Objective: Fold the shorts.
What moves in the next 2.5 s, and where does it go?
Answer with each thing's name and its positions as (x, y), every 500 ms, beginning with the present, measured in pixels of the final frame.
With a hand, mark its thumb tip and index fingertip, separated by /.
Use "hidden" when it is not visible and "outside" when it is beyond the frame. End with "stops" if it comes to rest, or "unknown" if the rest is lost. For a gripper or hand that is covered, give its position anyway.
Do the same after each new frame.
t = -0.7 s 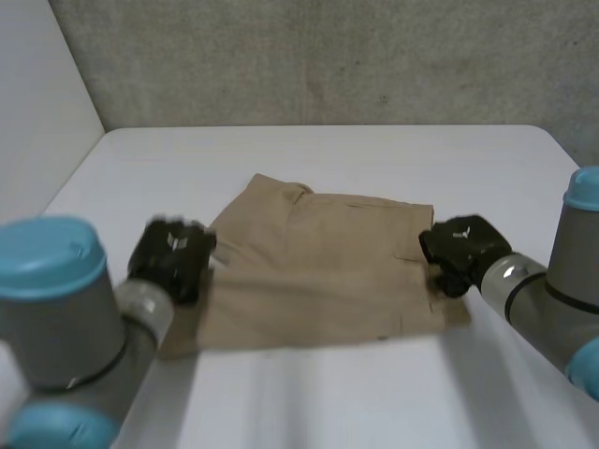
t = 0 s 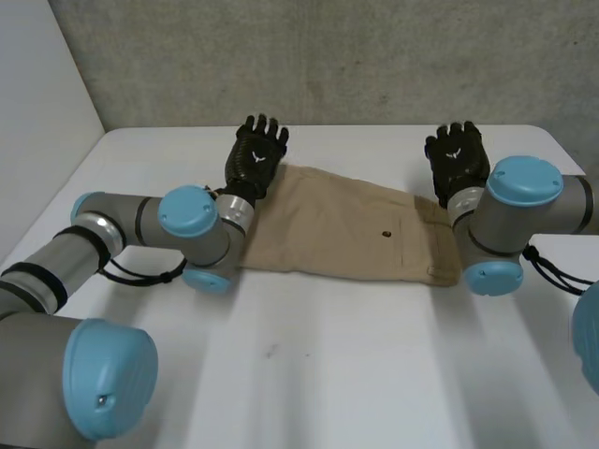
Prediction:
tan shorts: (330, 226) (326, 227) (348, 232) (351, 236) (340, 240) (328, 244)
left black robot hand: (272, 181)/(285, 129) (224, 236)/(231, 153) (212, 257)/(219, 173) (222, 267)/(227, 188) (248, 269)/(249, 199) (273, 271)/(271, 210)
right black robot hand: (442, 198)/(430, 139) (433, 283)/(422, 231) (480, 238)/(469, 207) (474, 231)/(462, 200) (431, 248)/(418, 205) (389, 265)/(375, 210)

